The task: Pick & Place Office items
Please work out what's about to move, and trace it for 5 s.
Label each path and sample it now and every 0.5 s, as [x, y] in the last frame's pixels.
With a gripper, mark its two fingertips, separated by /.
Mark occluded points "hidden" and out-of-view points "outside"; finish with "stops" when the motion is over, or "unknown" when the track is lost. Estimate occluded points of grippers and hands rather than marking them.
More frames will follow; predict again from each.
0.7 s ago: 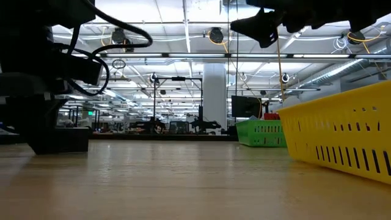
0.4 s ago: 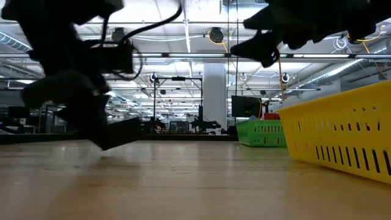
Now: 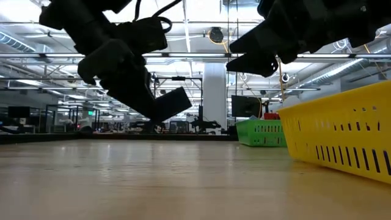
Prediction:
black rectangular box: [170, 105] [183, 86] [197, 67] [206, 54] [243, 32] [287, 7] hidden hidden hidden hidden hidden
robot's left gripper: [161, 118]/[161, 119] [190, 96]/[190, 95] [202, 78]/[202, 76] [207, 73]/[207, 71] [185, 39]/[183, 25] [129, 25]/[119, 10] [107, 30]/[96, 13] [106, 34]/[95, 18] [106, 43]/[99, 30] [107, 42]/[100, 30] [107, 44]/[100, 32]
robot's right gripper: [232, 50]/[230, 66] [221, 60]/[221, 75] [214, 62]/[215, 75] [213, 51]/[213, 55] [228, 24]/[226, 29] outside [361, 42]/[356, 53] outside/[371, 38] outside [307, 35]/[296, 48] [298, 68]/[292, 74]

